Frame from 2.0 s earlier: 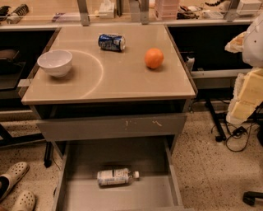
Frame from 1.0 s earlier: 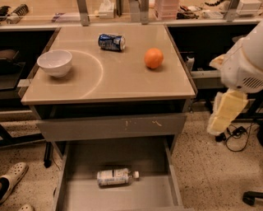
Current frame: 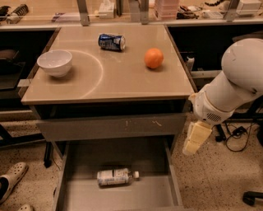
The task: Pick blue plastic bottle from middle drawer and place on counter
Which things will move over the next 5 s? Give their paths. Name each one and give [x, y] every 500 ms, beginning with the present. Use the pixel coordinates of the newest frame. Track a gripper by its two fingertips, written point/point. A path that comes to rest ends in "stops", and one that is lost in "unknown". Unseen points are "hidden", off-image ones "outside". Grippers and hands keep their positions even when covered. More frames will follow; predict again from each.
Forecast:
robot gripper with yellow fingers: [187, 152]/[189, 98] [170, 167]/[172, 113] [157, 176]/[159, 124] [147, 182]/[150, 132] [137, 188]/[141, 141] [131, 192]/[137, 146] [125, 195]/[130, 151] [119, 195]/[122, 155] [114, 196]/[117, 157] [116, 197]/[119, 160] [117, 195]/[119, 163]

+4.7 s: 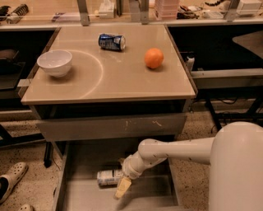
clear plastic bottle with blue-white label: [117, 177] [115, 178] [114, 180] [113, 180] [113, 179] [115, 176] [119, 170] [122, 166] [123, 161] [124, 154] [125, 151]
robot gripper with yellow fingers: [117, 197]/[120, 160] [117, 194]/[118, 165] [116, 191]/[117, 169] [116, 188]/[116, 172] [116, 187]/[117, 171] [118, 185]/[119, 168] [121, 180]/[123, 163] [124, 176]/[126, 159] [125, 172]/[128, 154] [126, 166]/[128, 146] [127, 164]/[129, 143]

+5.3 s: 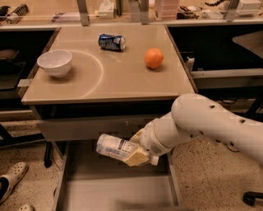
clear plastic bottle with blue-white label: [125, 150] [128, 138] [132, 120] [132, 99] [126, 83] [118, 71] [112, 65] [108, 65] [106, 67] stops
robot gripper with yellow fingers: [127, 163]/[129, 143] [130, 152]/[132, 130] [134, 135]/[137, 111] [133, 112]/[137, 89] [127, 95]/[130, 74] [119, 82]/[123, 63] [113, 74]/[117, 57] [108, 74]/[113, 58] [106, 75]/[111, 59] stops

